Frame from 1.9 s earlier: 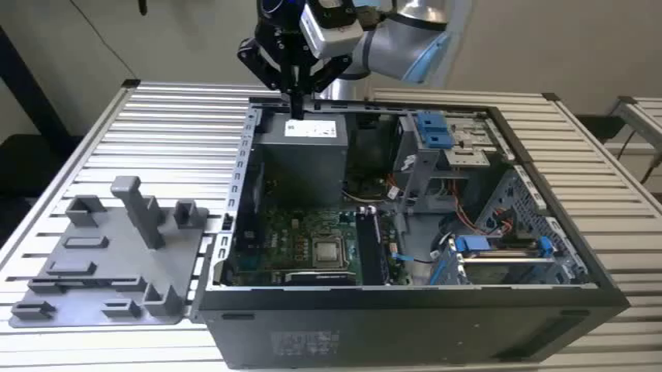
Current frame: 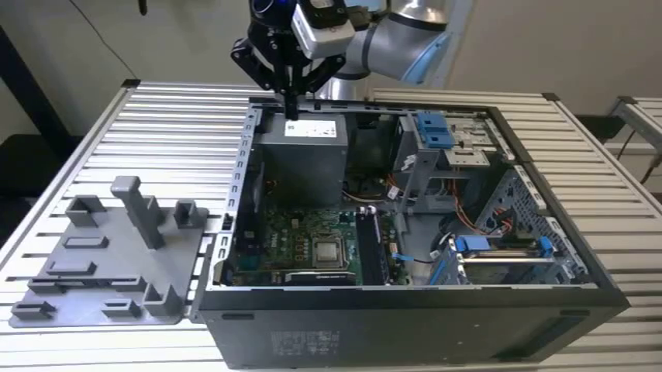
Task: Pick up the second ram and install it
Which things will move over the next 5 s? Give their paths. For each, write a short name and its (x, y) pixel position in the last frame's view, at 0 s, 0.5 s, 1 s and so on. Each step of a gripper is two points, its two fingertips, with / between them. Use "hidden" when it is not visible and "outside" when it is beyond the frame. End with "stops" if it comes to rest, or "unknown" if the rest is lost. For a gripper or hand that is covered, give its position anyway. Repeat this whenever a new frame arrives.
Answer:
gripper: (292, 115)/(292, 115) (286, 115)/(286, 115) (280, 116)/(279, 116) (276, 116)/(276, 116) (273, 116)/(273, 116) (269, 117)/(268, 117) (264, 117)/(264, 117) (260, 117)/(260, 117) (256, 117)/(256, 117) (251, 117)/(251, 117) (246, 118)/(246, 118)

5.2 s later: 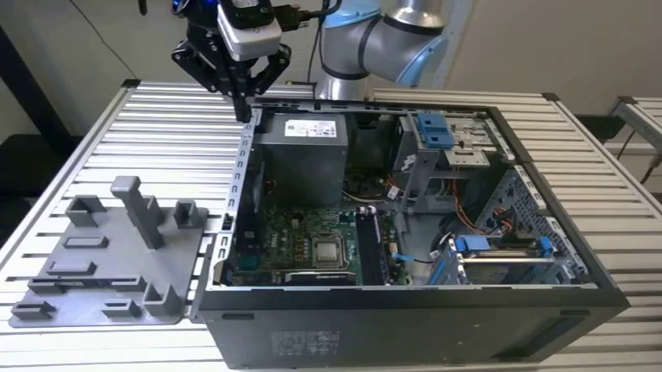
gripper: (244, 118)/(244, 118) (237, 118)/(237, 118) (228, 118)/(227, 118) (218, 118)/(218, 118) (209, 119)/(209, 119) (205, 119)/(205, 119) (200, 119)/(199, 119) (193, 119)/(192, 119) (181, 119)/(181, 119) (169, 119)/(169, 119) (156, 119)/(156, 119)

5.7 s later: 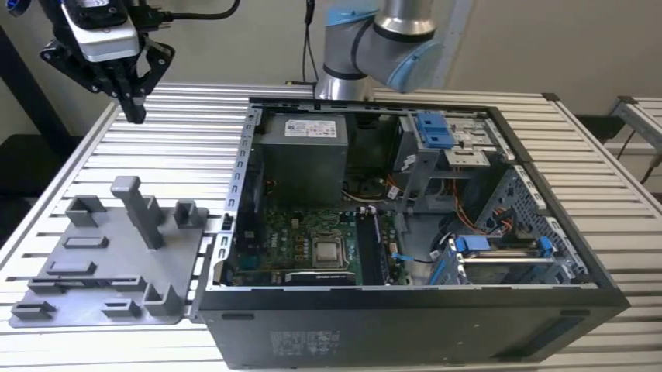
gripper: (137, 120)/(136, 120) (120, 120)/(120, 120) (105, 121)/(105, 121) (91, 122)/(91, 122) (78, 122)/(77, 122) (65, 123)/(65, 123) (62, 123)/(61, 123) (62, 124)/(61, 124) (58, 128)/(58, 128) (53, 136)/(52, 136) (47, 146)/(47, 146)

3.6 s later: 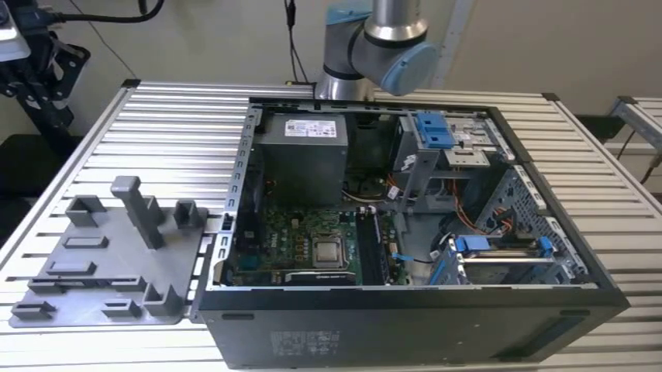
gripper: (61, 124)/(61, 124) (57, 130)/(57, 130) (52, 138)/(51, 138) (46, 148)/(45, 148) (39, 158)/(39, 158) (34, 167)/(33, 167) (28, 177)/(27, 177) (22, 186)/(21, 186) stops

